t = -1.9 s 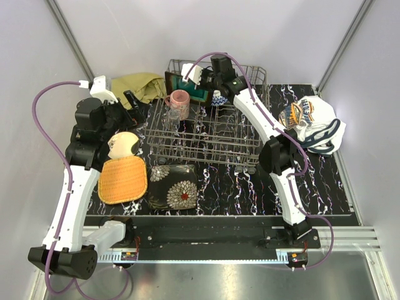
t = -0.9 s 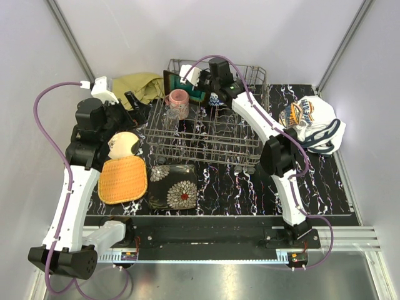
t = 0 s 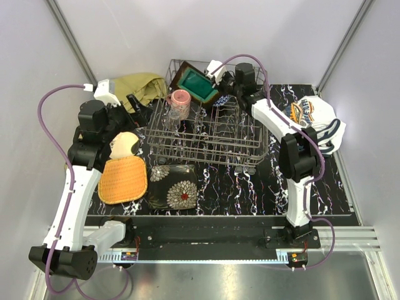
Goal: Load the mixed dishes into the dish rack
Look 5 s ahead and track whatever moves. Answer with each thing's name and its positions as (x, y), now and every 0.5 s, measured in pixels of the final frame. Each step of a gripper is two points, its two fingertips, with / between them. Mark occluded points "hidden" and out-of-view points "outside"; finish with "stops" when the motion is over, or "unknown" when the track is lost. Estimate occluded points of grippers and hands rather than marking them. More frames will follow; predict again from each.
teal square plate with brown rim: (196, 84) (213, 53) (221, 62) (234, 66) (238, 80) (239, 89) (240, 95) (238, 103) (232, 113) stops
robot's right gripper: (214, 81)/(214, 81) (232, 56)/(232, 56) (238, 59)/(238, 59) (249, 62)/(249, 62) (257, 76)/(257, 76) (257, 79)/(257, 79) (253, 88)/(253, 88) (247, 93)/(247, 93) (241, 104)/(241, 104) (241, 109)/(242, 105) (243, 107)/(244, 100)

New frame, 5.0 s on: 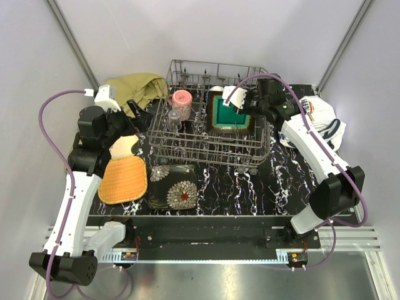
robot's right gripper: (243, 107)/(244, 100) (239, 99)/(244, 90) (227, 46)/(238, 39) (200, 65)/(213, 62) (174, 85)/(189, 80) (170, 92)/(186, 86) (172, 95)/(188, 90) (172, 99)/(188, 93) stops

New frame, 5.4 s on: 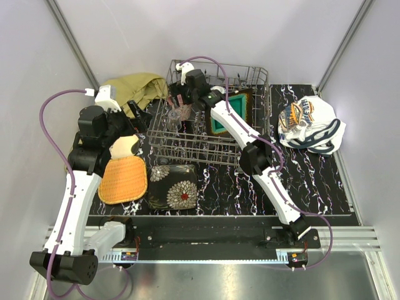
pink patterned mug: (181, 106) (181, 106) (181, 106) (181, 106) (181, 107) (182, 107) (182, 107) (182, 105) (183, 101) (184, 96) (189, 92)
robot's right gripper: (173, 101)/(190, 94) (173, 101)/(189, 94) (173, 103)/(189, 94) (174, 103)/(189, 95) (174, 103)/(189, 95) (175, 103)/(190, 95) (175, 103)/(190, 95) (175, 102)/(190, 94) (175, 95)/(191, 86) (176, 88)/(192, 78) (179, 86)/(196, 76)

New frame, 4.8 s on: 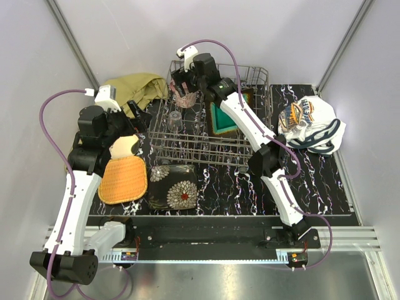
pink patterned mug: (185, 94) (195, 89) (209, 84) (223, 81) (235, 79) (245, 81) (246, 85) (246, 88) stops
robot's right gripper: (177, 87)/(193, 76) (187, 82)/(203, 73) (201, 75)/(218, 68) (216, 70)/(234, 64) (227, 69)/(246, 64) (238, 71)/(257, 67) (239, 77)/(258, 73) (240, 80)/(258, 76) stops

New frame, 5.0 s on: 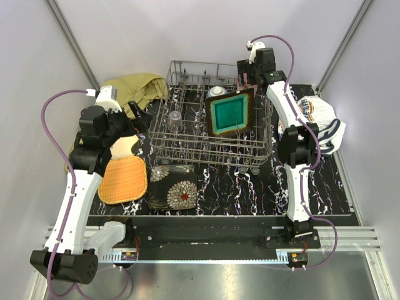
robot's right gripper: (240, 80)/(257, 77) (239, 81)/(257, 78) (239, 82)/(257, 79) (239, 82)/(256, 79) (239, 82)/(256, 79) (236, 84)/(254, 79) (233, 85)/(250, 80) (232, 83)/(249, 78) (234, 68)/(252, 58) (234, 85)/(243, 66) (234, 91)/(240, 74)

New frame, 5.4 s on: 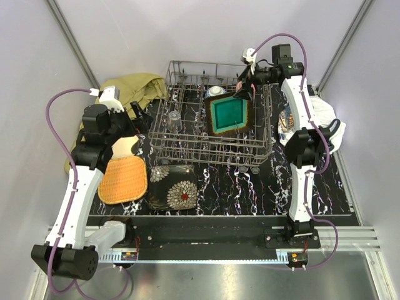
teal square plate with brown rim: (229, 112) (229, 112) (228, 111) (228, 110) (231, 104) (227, 77) (203, 84) (191, 82) (196, 92) (193, 97) (190, 102)
robot's right gripper: (233, 96)/(238, 80) (233, 102)/(237, 87) (235, 97)/(237, 93) (237, 95)/(237, 95) (240, 91)/(240, 91) (241, 66)/(241, 66) (217, 75)/(217, 75) (203, 72)/(203, 72) (205, 81)/(205, 81) (204, 84)/(204, 84) (197, 91)/(197, 91)

